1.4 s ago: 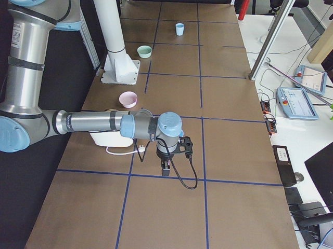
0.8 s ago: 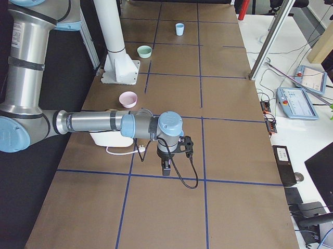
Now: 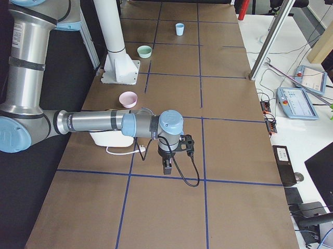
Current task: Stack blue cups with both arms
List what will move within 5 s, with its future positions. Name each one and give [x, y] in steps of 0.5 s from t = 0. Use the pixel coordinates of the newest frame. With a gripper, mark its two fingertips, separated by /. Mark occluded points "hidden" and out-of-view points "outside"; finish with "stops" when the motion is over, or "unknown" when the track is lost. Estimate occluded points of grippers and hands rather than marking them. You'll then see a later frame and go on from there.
light blue cup: [180, 30] [180, 30] [180, 30] [180, 30] [180, 30] [180, 30] [184, 31] [186, 38] [183, 52] [181, 60] [178, 67]
robot's left gripper: outside outside/[183, 2] [184, 11]/[184, 14] [183, 18]/[182, 23] [180, 22]/[180, 27] [179, 26]/[179, 28] [181, 28]/[181, 28] [186, 34]/[186, 34] [182, 50]/[182, 50] [178, 63]/[178, 63] [177, 65]/[177, 66]

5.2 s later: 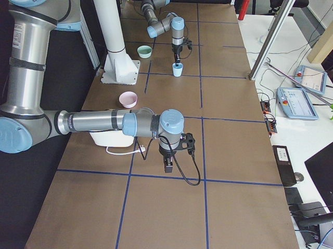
light blue cup: hidden hidden hidden hidden hidden hidden [176, 136] [176, 136] [176, 136] [177, 128] [182, 103]
robot's left gripper: [176, 65]/[177, 66] [176, 54]/[178, 60] [184, 27]/[183, 33] [189, 1]/[186, 6] outside stops
robot's right gripper: [165, 152]/[167, 169] [166, 150]/[168, 168] [167, 144]/[170, 161] [174, 136]/[177, 153] [179, 130]/[181, 146] [184, 130]/[186, 144] [183, 132]/[185, 145] [177, 135]/[179, 148] [175, 136]/[177, 149] [176, 141]/[177, 143] [184, 123]/[184, 124]

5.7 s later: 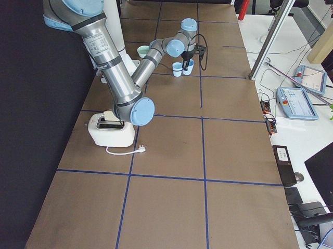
light blue cup: [188, 67] [185, 64] [182, 62] [180, 62] [179, 64] [178, 67] stops
robot's right gripper: [186, 71]/[186, 71] [182, 57]/[181, 57] [179, 62]/[179, 62] [177, 63]/[177, 63] [176, 63]/[174, 66] [178, 60]/[175, 69] [191, 79]/[191, 89] [188, 120]/[193, 134] [168, 152]/[173, 170] [164, 157]/[168, 174] [164, 157]/[167, 175]

